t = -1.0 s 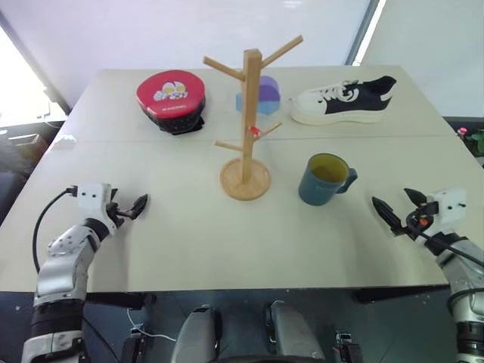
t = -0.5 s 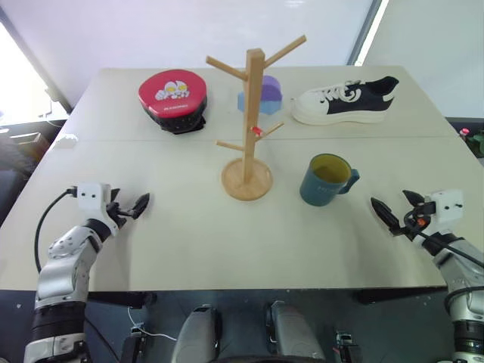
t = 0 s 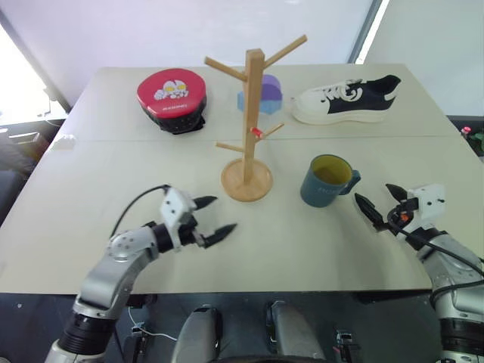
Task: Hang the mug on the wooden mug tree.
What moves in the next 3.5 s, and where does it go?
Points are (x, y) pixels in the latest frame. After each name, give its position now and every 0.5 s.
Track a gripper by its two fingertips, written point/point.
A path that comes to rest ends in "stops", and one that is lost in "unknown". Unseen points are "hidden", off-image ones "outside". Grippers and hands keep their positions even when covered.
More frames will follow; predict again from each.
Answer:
teal mug with yellow interior: (327, 180) (327, 180) (327, 180) (320, 186) (269, 172) (252, 165) (245, 159) (238, 156)
left gripper: (237, 224)/(218, 197) (264, 233)/(247, 200) (265, 232)/(247, 199) (260, 225)/(241, 193) (230, 193)/(209, 165) (211, 179)/(189, 154) (213, 175)/(193, 145) (215, 172)/(196, 140)
right gripper: (355, 193)/(386, 184) (344, 191)/(375, 181) (341, 186)/(358, 179) (331, 182)/(337, 177) (282, 151)/(286, 146) (265, 140)/(268, 135) (259, 135)/(262, 130) (253, 135)/(256, 129)

